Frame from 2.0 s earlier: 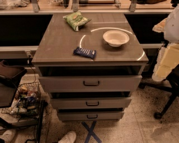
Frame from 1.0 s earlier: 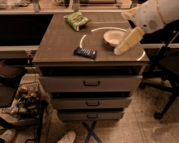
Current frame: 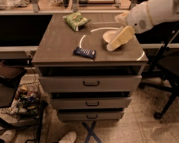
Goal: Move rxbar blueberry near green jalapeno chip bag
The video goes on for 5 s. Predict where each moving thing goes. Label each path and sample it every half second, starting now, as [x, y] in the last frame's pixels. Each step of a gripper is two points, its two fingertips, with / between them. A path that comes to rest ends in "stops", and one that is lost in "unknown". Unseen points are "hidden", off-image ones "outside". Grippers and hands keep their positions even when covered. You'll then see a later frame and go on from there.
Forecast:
robot gripper with yellow fingers: [109, 49]/[116, 18] [104, 55]/[109, 28] [100, 62]/[102, 37] [96, 64]/[99, 40] [93, 65]/[96, 42] [90, 66]/[94, 43] [87, 63]/[91, 45] [86, 62]/[90, 46] [86, 61]/[89, 46] [85, 60]/[88, 47] [85, 58]/[87, 47]

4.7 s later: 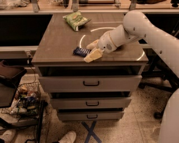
blue rxbar blueberry bar: [85, 53] [84, 52] [83, 50] [83, 45] [86, 31] [93, 17] [100, 7] [100, 7] [100, 7] [102, 9] [102, 13]
robot gripper with yellow fingers: [85, 60]/[88, 47] [85, 57]/[87, 47] [85, 54]/[87, 46] [86, 47]/[87, 41] [89, 34]/[90, 29] [95, 19]/[96, 15] [101, 10]/[102, 6] [101, 10]/[102, 6] [100, 10]/[102, 6] [101, 11]/[103, 7] [101, 15]/[103, 11]

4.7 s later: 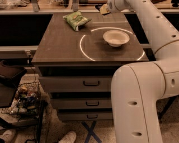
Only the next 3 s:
blue rxbar blueberry bar: [102, 10] [102, 14] [100, 17] [98, 19] [96, 21] [95, 24] [93, 27]
robot gripper with yellow fingers: [101, 12]/[103, 8] [100, 16]/[103, 12] [98, 19]/[101, 15] [96, 21]/[99, 17] [94, 22]/[97, 19] [91, 23]/[98, 19] [88, 24]/[99, 18]

